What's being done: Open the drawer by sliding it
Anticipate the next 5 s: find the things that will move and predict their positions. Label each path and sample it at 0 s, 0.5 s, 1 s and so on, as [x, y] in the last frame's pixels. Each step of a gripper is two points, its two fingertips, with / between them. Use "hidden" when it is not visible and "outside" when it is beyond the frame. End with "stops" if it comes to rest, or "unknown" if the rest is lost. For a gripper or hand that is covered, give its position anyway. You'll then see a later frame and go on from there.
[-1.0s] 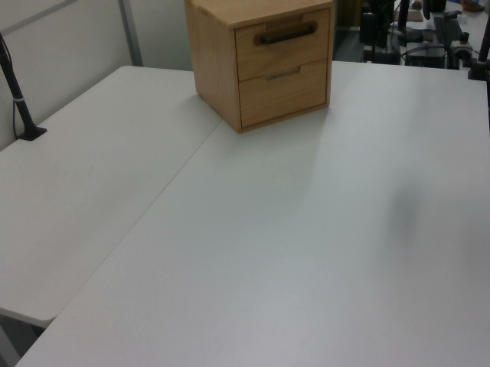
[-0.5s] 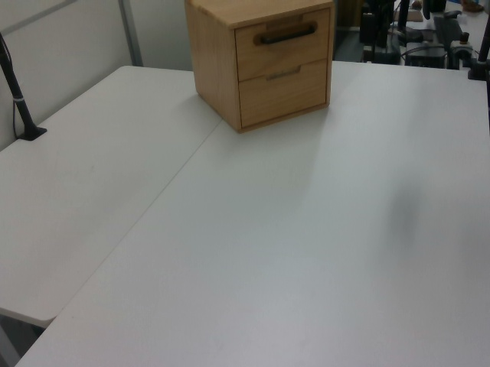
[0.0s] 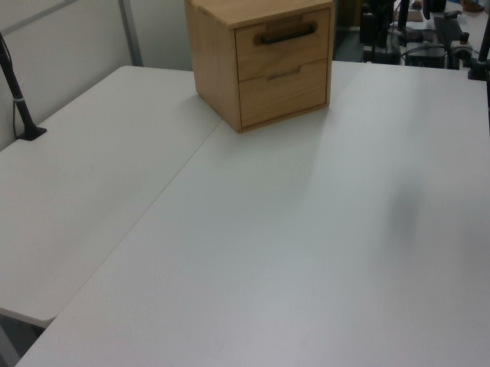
gripper: [381, 47]/[368, 61] [367, 52]/[362, 66] [335, 50]/[339, 69] [312, 32]/[319, 59] [295, 24]/[302, 54] [289, 23]/[298, 53] [288, 22]/[296, 51] [282, 23]/[290, 49] [287, 25]/[293, 42] [289, 34]/[291, 41] [289, 35]/[291, 40]

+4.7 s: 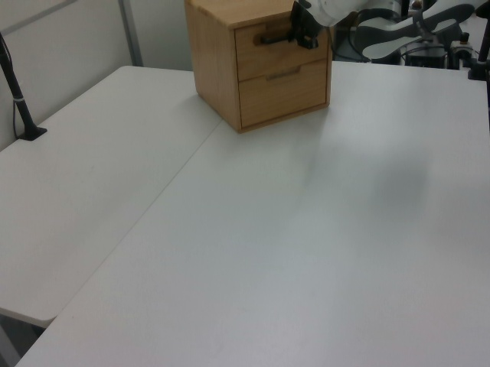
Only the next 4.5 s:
wooden drawer with black handle: [283, 44] [283, 44] [283, 45] [286, 47] [291, 52] [295, 56] stops
gripper: [289, 35]/[291, 40] [289, 35]/[291, 41] [289, 36]/[290, 41] [292, 38]/[294, 43] [303, 45]/[305, 50] [311, 52]/[313, 57] [311, 53]/[314, 59] [306, 50]/[312, 78] [316, 64]/[319, 94] [351, 56]/[347, 75]

